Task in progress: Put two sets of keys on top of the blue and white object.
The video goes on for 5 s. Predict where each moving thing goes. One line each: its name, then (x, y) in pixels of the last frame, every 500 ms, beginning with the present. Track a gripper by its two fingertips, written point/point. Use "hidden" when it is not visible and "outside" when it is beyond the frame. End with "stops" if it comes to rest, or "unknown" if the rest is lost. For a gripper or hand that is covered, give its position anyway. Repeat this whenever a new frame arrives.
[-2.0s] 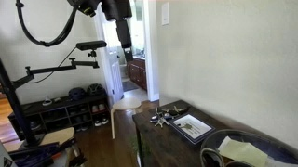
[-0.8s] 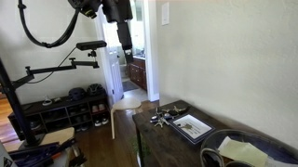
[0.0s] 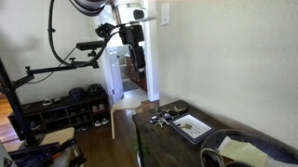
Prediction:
gripper: (143, 78)/(138, 72) (143, 77)/(138, 71) (143, 86)/(138, 79) (149, 91)/(143, 84) (154, 95)/(147, 88) (154, 96)/(148, 89) (155, 102)/(148, 94) (162, 110)/(153, 102) (167, 113)/(157, 105) (166, 114)/(157, 106) (168, 116)/(157, 108)

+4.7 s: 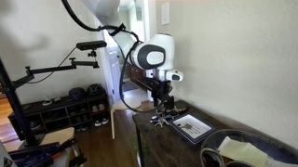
silver keys with black fob: (162, 120) (162, 120) (162, 120) (162, 120) (161, 120) (156, 118) (157, 116) (161, 113) (169, 107) (178, 103) (187, 106)
keys with round blue tag: (159, 118) (159, 118) (159, 118) (159, 118) (160, 117) (163, 118) stops
gripper: (167, 115)/(156, 107) (168, 116)/(156, 109) (165, 115)/(152, 109) (165, 115)/(152, 110) (162, 114)/(156, 112) (161, 115)/(159, 114) (162, 114)/(160, 114) (165, 107)/(163, 106) (170, 100)/(168, 99) (177, 95)/(175, 94) (186, 97)/(183, 97)

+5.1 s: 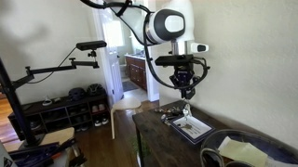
silver keys with black fob: (188, 107) (184, 114) (184, 121) (185, 124) stops
gripper: (186, 98)/(184, 98) (185, 106)/(182, 106) (180, 115)/(178, 114) (181, 124)/(177, 122) (185, 120)/(173, 115) (184, 110)/(168, 105) (171, 108)/(159, 103) (164, 110)/(154, 104) (164, 111)/(155, 105) (163, 114)/(155, 106) (162, 117)/(156, 109)

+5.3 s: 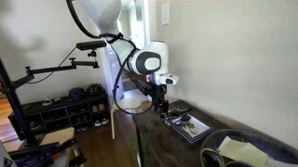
keys with round blue tag: (165, 119) (165, 119) (165, 119) (164, 119) (164, 119) (164, 119) (164, 119) (164, 119) (162, 118) (159, 116) (158, 116)
gripper: (163, 118)/(157, 111) (165, 118)/(159, 111) (164, 116)/(161, 114) (165, 115)/(164, 114) (166, 117)/(161, 112) (165, 119)/(156, 112) (163, 118)/(158, 114) (160, 117)/(160, 116) (160, 116)/(160, 116) (161, 108)/(161, 108) (164, 99)/(163, 98)

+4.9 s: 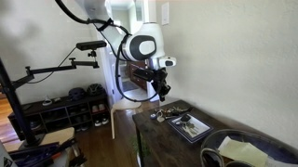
keys with round blue tag: (158, 116) (158, 116) (158, 116) (158, 116) (158, 116) (158, 116) (158, 116) (158, 116) (158, 114) (160, 112) (163, 109)
gripper: (163, 101)/(162, 100) (167, 99)/(165, 98) (165, 106)/(161, 103) (164, 111)/(155, 105) (164, 113)/(156, 106) (165, 115)/(159, 107) (162, 117)/(159, 111) (160, 115)/(159, 114) (160, 115)/(160, 115) (161, 111)/(161, 111) (164, 106)/(164, 105)

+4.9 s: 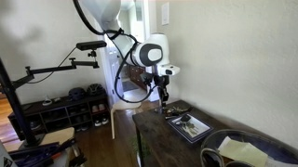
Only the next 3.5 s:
keys with round blue tag: (162, 109) (169, 109) (178, 109) (187, 112) (185, 119) (186, 123) stops
gripper: (164, 106)/(164, 106) (171, 104)/(170, 104) (180, 104)/(180, 104) (188, 106)/(188, 106) (188, 113)/(188, 113) (190, 118)/(190, 117) (191, 119)/(186, 115) (186, 112)/(177, 105)

